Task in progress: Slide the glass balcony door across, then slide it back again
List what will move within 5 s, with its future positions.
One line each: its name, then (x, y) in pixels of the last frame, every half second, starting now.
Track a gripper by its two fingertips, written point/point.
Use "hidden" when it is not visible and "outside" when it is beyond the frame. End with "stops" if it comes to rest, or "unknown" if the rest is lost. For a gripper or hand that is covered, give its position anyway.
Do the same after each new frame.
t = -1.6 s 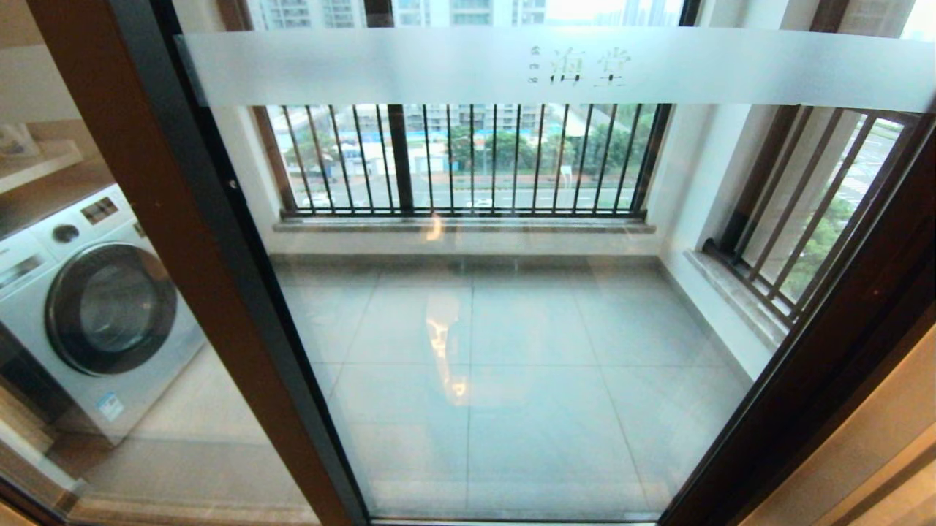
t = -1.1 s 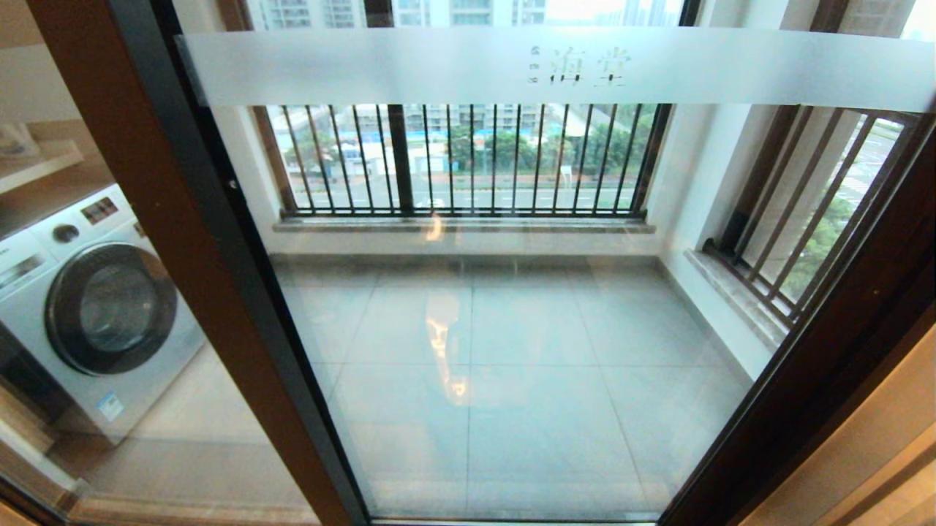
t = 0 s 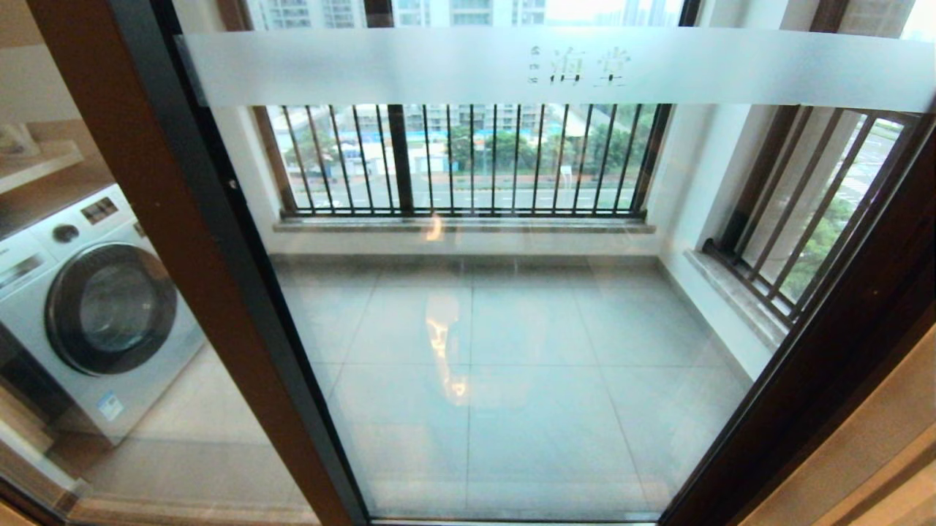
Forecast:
right gripper: outside outside outside outside outside outside outside outside (883, 245)/(883, 251) (872, 239)/(872, 245) (854, 236)/(854, 242)

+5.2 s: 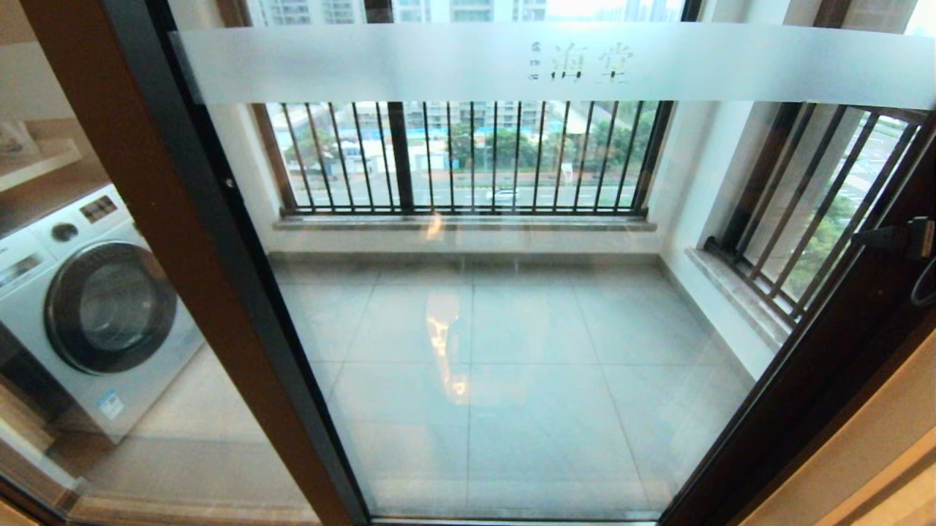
sliding glass door with dark frame: (547, 237) (547, 237) (544, 237) (536, 237) (526, 237) stops
right gripper: (851, 234)/(851, 240) (845, 236)/(845, 242) (841, 237)/(841, 243) (834, 238)/(834, 244) (818, 242)/(818, 248) (804, 247)/(804, 252) (823, 246)/(823, 252) (828, 244)/(828, 250) (830, 244)/(830, 250) (829, 241)/(829, 247) (817, 236)/(817, 242)

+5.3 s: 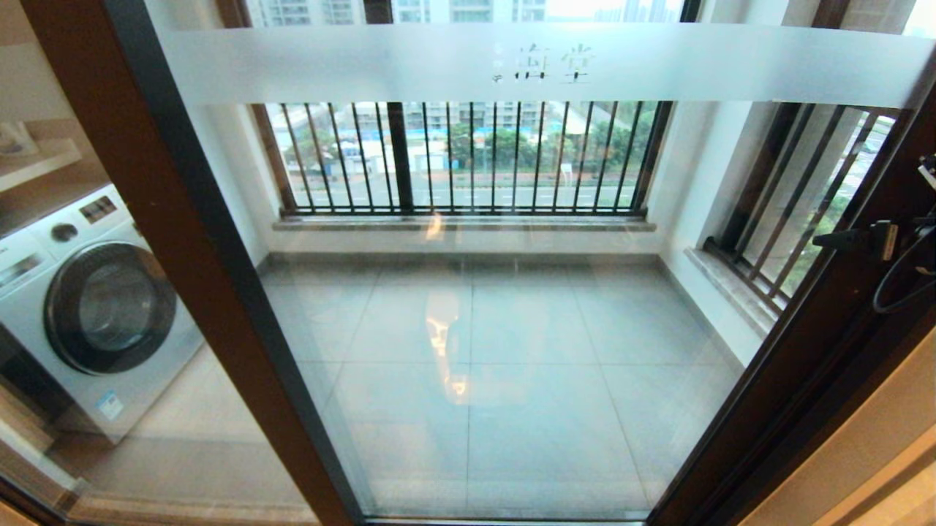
sliding glass door with dark frame: (521, 237) (517, 237) (513, 237) (497, 237) (480, 237) (465, 237) stops
right gripper: (813, 238)/(813, 244) (811, 240)/(811, 245) (807, 240)/(807, 245) (791, 244)/(791, 250) (774, 247)/(774, 253) (744, 254)/(744, 260) (778, 243)/(778, 249) (816, 231)/(816, 237) (852, 221)/(852, 227) (866, 226)/(866, 232) (880, 231)/(880, 237)

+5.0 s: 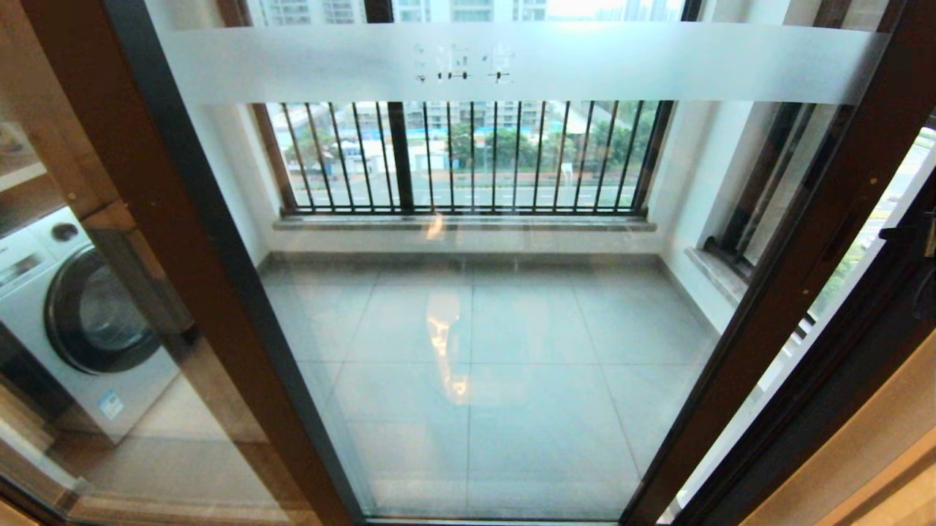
sliding glass door with dark frame: (464, 237) (456, 237) (448, 237) (436, 237) (413, 237) (395, 238) (369, 238) (349, 240) (339, 240) (329, 241) (318, 241)
right gripper: (880, 231)/(880, 237) (861, 232)/(861, 238) (841, 233)/(841, 239) (820, 233)/(820, 238) (796, 228)/(796, 233) (776, 226)/(776, 232) (748, 225)/(748, 231) (724, 227)/(724, 232) (711, 228)/(711, 234) (697, 230)/(697, 235) (681, 231)/(681, 237)

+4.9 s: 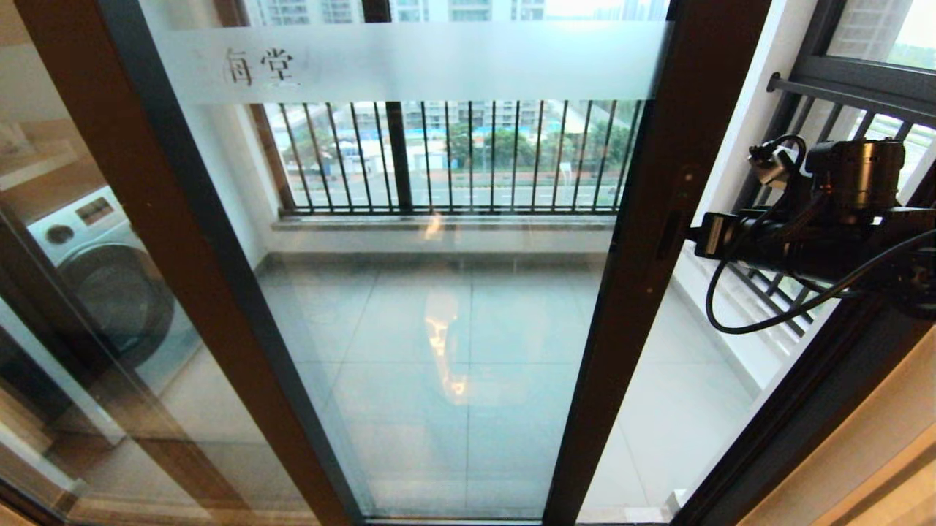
sliding glass door with dark frame: (320, 241) (302, 242) (285, 243) (272, 244) (253, 245) (243, 245) stops
right gripper: (684, 231)/(684, 237) (655, 232)/(655, 238) (630, 233)/(630, 239) (611, 235)/(611, 241) (585, 239)/(585, 244) (571, 245)/(571, 250) (577, 247)/(577, 253) (635, 231)/(635, 238) outside outside outside

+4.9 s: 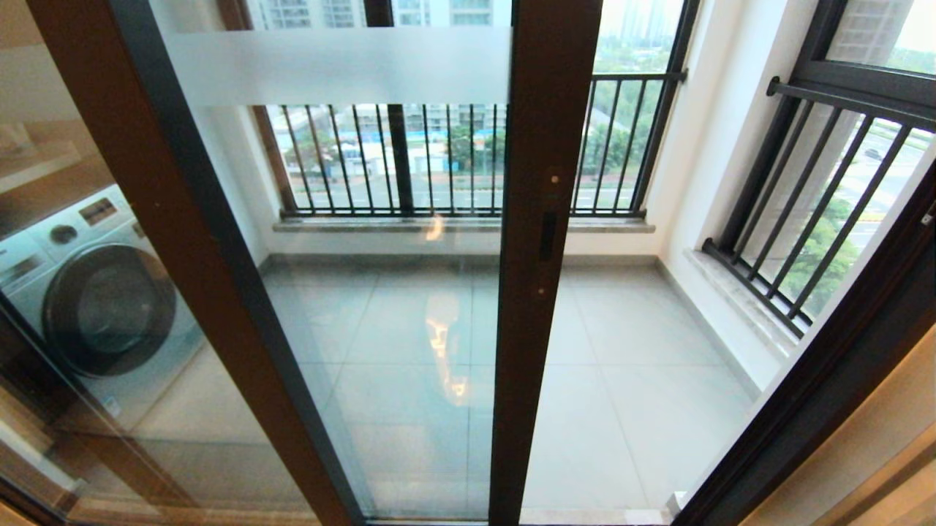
left gripper: outside outside outside (109, 239)/(112, 248) (494, 213)/(494, 222) (593, 251)/(596, 258) (617, 263)/(621, 269) (612, 261)/(616, 267) (579, 255)/(584, 260) (568, 253)/(573, 259) (562, 251)/(566, 257)

